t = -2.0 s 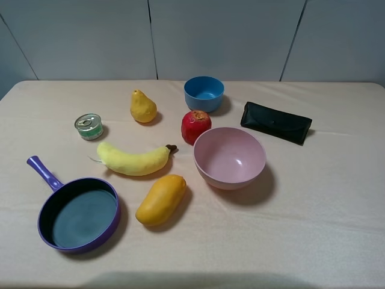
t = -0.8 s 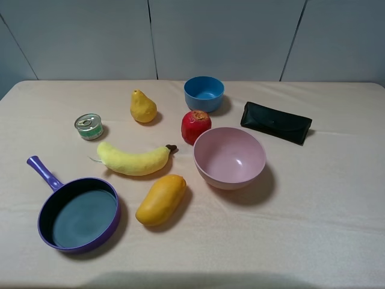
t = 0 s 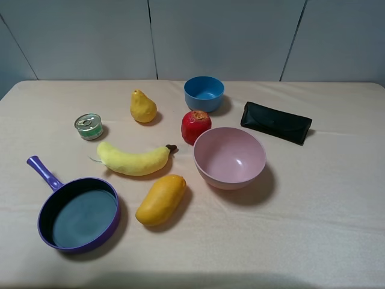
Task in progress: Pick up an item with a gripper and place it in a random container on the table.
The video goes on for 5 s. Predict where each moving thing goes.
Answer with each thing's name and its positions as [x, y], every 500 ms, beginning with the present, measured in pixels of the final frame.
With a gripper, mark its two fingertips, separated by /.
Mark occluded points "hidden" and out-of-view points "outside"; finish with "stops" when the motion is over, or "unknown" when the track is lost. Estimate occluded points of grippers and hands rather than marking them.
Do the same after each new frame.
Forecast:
small green tin can: [89, 126] [89, 126] [89, 126] [89, 126] [89, 126] [89, 126] [89, 126] [90, 127] [89, 128] [86, 124] [75, 108]
black robot gripper: outside [0, 92]/[7, 97] [0, 91]/[43, 96] [27, 103]/[68, 108] [48, 114]/[88, 119] [62, 122]/[100, 128] [76, 131]/[111, 137] [78, 130]/[105, 135] [79, 130]/[102, 135] [75, 127]/[99, 133] [63, 111]/[90, 117]

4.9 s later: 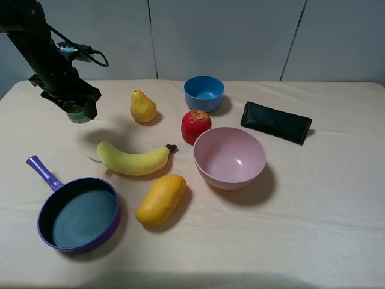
small green tin can: [78, 110] [61, 98] [44, 95] [34, 101] [35, 123] [41, 163] [45, 187] [53, 195] [57, 202] [63, 207] [73, 209]
black robot gripper: [66, 113]/[93, 119] [48, 100]/[78, 108] [29, 97]/[64, 106] [19, 103]/[57, 112] [20, 125]/[60, 136] [25, 164]/[65, 176] [30, 187]/[68, 199] [38, 195]/[74, 207] [42, 204]/[77, 215] [46, 207]/[80, 218] [55, 206]/[86, 216]

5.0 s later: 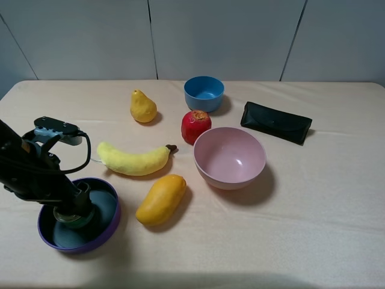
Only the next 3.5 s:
black robot gripper: [55, 206]/[86, 216] [31, 187]/[74, 201] [6, 169]/[61, 186] outside outside outside outside outside

